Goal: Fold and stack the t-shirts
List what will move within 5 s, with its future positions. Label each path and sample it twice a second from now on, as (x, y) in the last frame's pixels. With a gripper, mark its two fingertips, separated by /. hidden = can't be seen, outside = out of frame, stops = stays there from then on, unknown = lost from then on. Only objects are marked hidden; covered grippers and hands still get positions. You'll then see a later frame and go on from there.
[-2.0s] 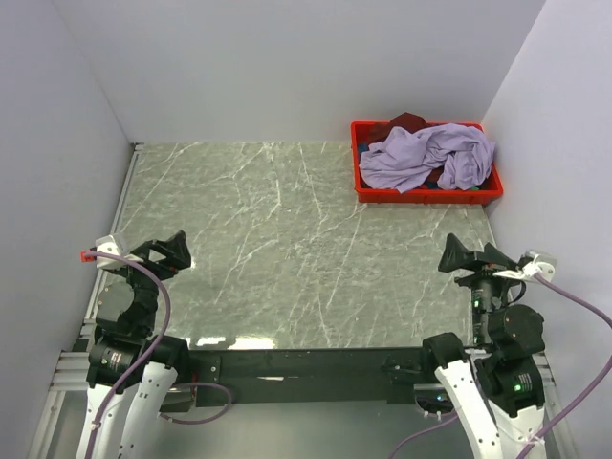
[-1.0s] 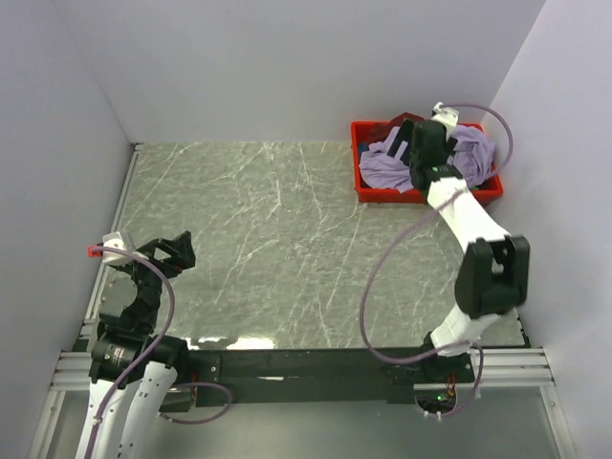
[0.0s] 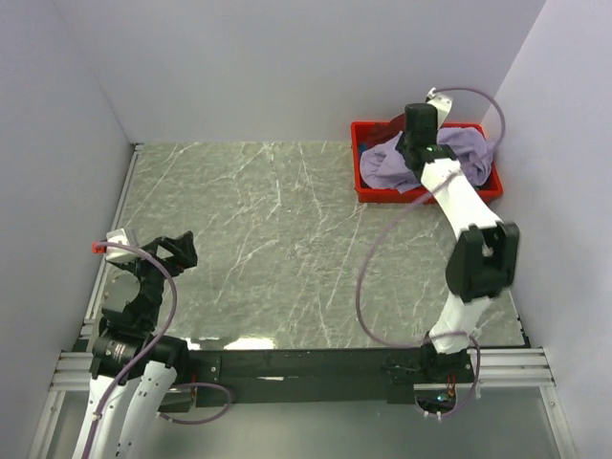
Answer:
lavender t-shirt: (427, 160) (365, 227) (314, 278) (313, 279) (310, 279) (308, 278) (302, 277) (294, 276) (286, 275) stops
robot's left gripper: (157, 241)/(189, 231) (158, 241)/(191, 233) (172, 242)/(201, 232) (221, 255)/(245, 246) (251, 262)/(269, 261) (251, 265)/(251, 265) (182, 261)/(209, 248) (209, 216)/(232, 211) (227, 221)/(247, 219) (232, 218)/(234, 217) (209, 217)/(209, 217)
robot's right gripper: (409, 142)/(409, 142) (293, 240)/(293, 240) (293, 258)/(316, 255) (342, 266)/(363, 268) (348, 262)/(369, 264) (354, 264)/(375, 265) (355, 262)/(376, 263) (355, 242)/(376, 244) (350, 247)/(370, 248) (351, 248)/(371, 250) (387, 227)/(404, 236)

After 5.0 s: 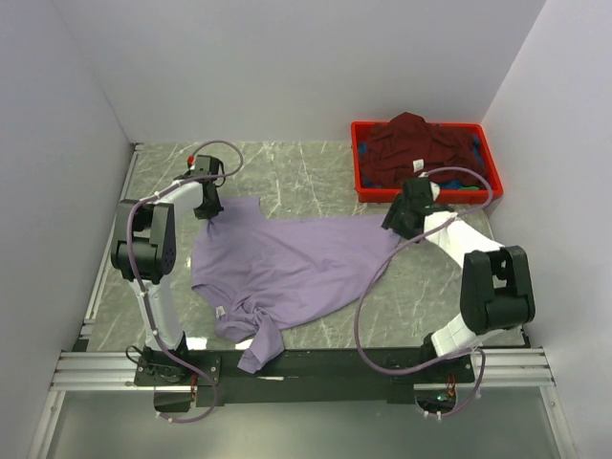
robot's left gripper: (209, 217)/(209, 217) (208, 218)/(209, 218) (208, 219)/(208, 219) (208, 221)/(209, 220) (208, 221)/(209, 220) (208, 221)/(209, 220) (208, 221)/(209, 220) (209, 220)/(209, 220) (191, 223)/(204, 218) (183, 220)/(200, 212) (195, 216)/(205, 211)
robot's right gripper: (387, 227)/(404, 236) (393, 226)/(405, 234) (407, 257)/(407, 257) (406, 231)/(418, 239) (396, 219)/(411, 225) (392, 221)/(405, 226) (389, 222)/(401, 226) (394, 222)/(394, 222) stops

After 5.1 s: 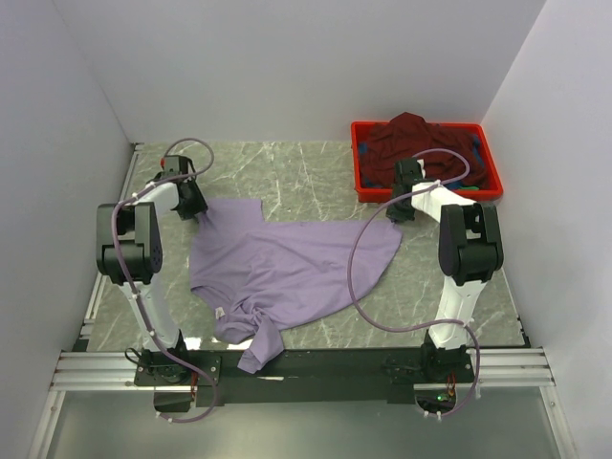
lavender t-shirt: (283, 272) (283, 272) (280, 222) (279, 195) (281, 225) (283, 255) (302, 282) (310, 288) stops
robot's left gripper: (196, 216)/(205, 212) (201, 215)/(203, 214) (194, 179)/(194, 179) (132, 66)/(132, 66) (50, 86)/(50, 86) (110, 90)/(110, 90) (194, 176)/(196, 176) (214, 190)/(226, 188) (216, 222)/(228, 218) (224, 223)/(224, 223) (206, 221)/(206, 221)
robot's right gripper: (395, 221)/(395, 221) (395, 221)/(395, 221) (397, 206)/(397, 206) (436, 112)/(436, 112) (508, 162)/(508, 162) (489, 177)/(489, 177) (433, 212)/(433, 212) (431, 202)/(431, 202) (428, 207)/(428, 207) stops

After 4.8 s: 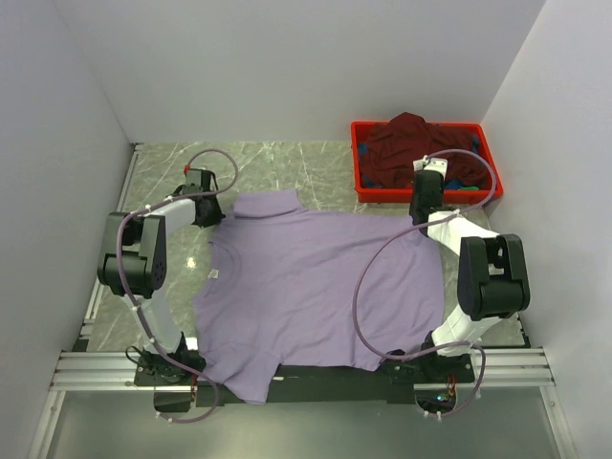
lavender t-shirt: (313, 290) (310, 287) (309, 286) (309, 286) (309, 285) (308, 283) (308, 282) (308, 282) (308, 282) (307, 280) (305, 275)
robot's left gripper: (218, 222)/(218, 222) (199, 223)/(212, 217) (215, 198)/(232, 191) (223, 196)/(234, 192) (231, 190)/(231, 190) (234, 154)/(235, 154) (220, 180)/(238, 178) (217, 199)/(230, 198) (220, 203)/(226, 203) (221, 197)/(221, 197) (216, 195)/(216, 195)

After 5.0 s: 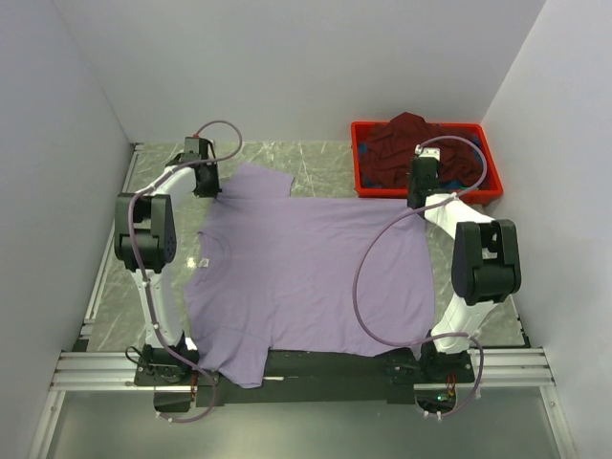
lavender t-shirt: (305, 274) (304, 279) (303, 287) (302, 292) (302, 293) (302, 293) (302, 293) (302, 293) (303, 294) (304, 297) (305, 298)
robot's left gripper: (216, 195)/(216, 195) (209, 202)/(209, 202) (200, 210)/(200, 210) (199, 232)/(199, 232) (200, 243)/(201, 243) (189, 242)/(206, 235) (212, 212)/(234, 207) (228, 215)/(239, 213) (235, 216)/(235, 216) (233, 229)/(233, 229) (236, 277)/(236, 277)
robot's right gripper: (423, 200)/(423, 200) (427, 204)/(427, 204) (429, 233)/(429, 233) (427, 238)/(427, 238) (422, 256)/(422, 256) (421, 252)/(432, 256) (390, 234)/(407, 239) (366, 245)/(383, 248) (368, 247)/(385, 249) (364, 241)/(381, 241) (357, 246)/(374, 245)

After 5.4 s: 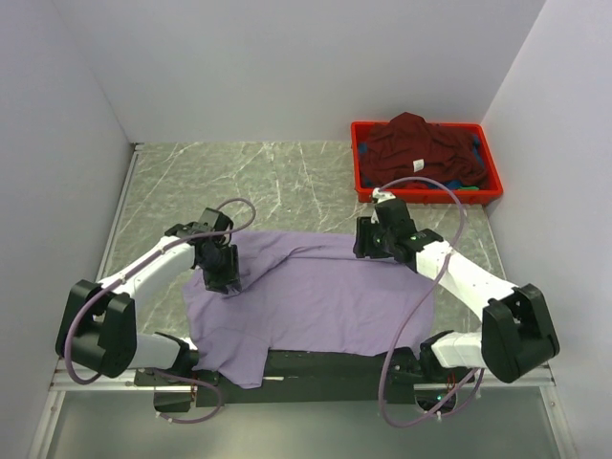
lavender t-shirt: (305, 299) (305, 299) (305, 299) (304, 298) (302, 298) (301, 297) (301, 296) (302, 288) (303, 280) stops
robot's left gripper: (228, 292)/(241, 289) (218, 256)/(239, 250) (208, 237)/(219, 232) (204, 236)/(215, 232) (204, 235)/(215, 230) (222, 227)/(244, 224) (209, 233)/(227, 226) (204, 225)/(220, 215) (204, 225)/(225, 213) (286, 215)/(303, 220) (312, 226)/(322, 232)
robot's right gripper: (354, 250)/(370, 249) (333, 247)/(346, 246) (295, 236)/(304, 234) (286, 250)/(294, 248) (299, 278)/(306, 275) (372, 245)/(386, 248) (408, 239)/(416, 245) (412, 229)/(416, 233) (412, 220)/(419, 227) (390, 227)/(403, 234) (391, 236)/(404, 243)

